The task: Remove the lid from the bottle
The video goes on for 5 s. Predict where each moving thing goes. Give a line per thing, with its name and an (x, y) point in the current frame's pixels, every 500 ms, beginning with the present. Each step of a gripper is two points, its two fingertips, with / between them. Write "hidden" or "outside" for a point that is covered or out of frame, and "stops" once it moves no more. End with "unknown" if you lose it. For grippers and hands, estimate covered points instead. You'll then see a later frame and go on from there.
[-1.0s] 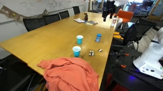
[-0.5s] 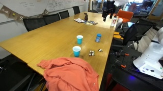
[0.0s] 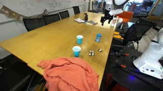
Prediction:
gripper: (108, 24)/(102, 25) (107, 29)/(102, 30) (107, 29)/(101, 30) (105, 32)/(99, 32) (103, 34)/(98, 33) (103, 34)/(98, 33) (104, 35)/(98, 34) (103, 35)/(98, 34) (102, 35)/(97, 35) (101, 36)/(97, 35) (101, 34)/(96, 34)

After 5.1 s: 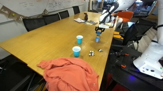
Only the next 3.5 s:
blue lid: (99, 33) (96, 31) (92, 31) (89, 33) (88, 35) (88, 36) (87, 37) (87, 38)
gripper: (101, 34)/(96, 33) (98, 31)/(94, 30) (94, 32)/(90, 31) (91, 34)/(87, 33) (89, 36)/(85, 35) (90, 37)/(85, 36) (90, 34)/(85, 32) (92, 28)/(87, 27)

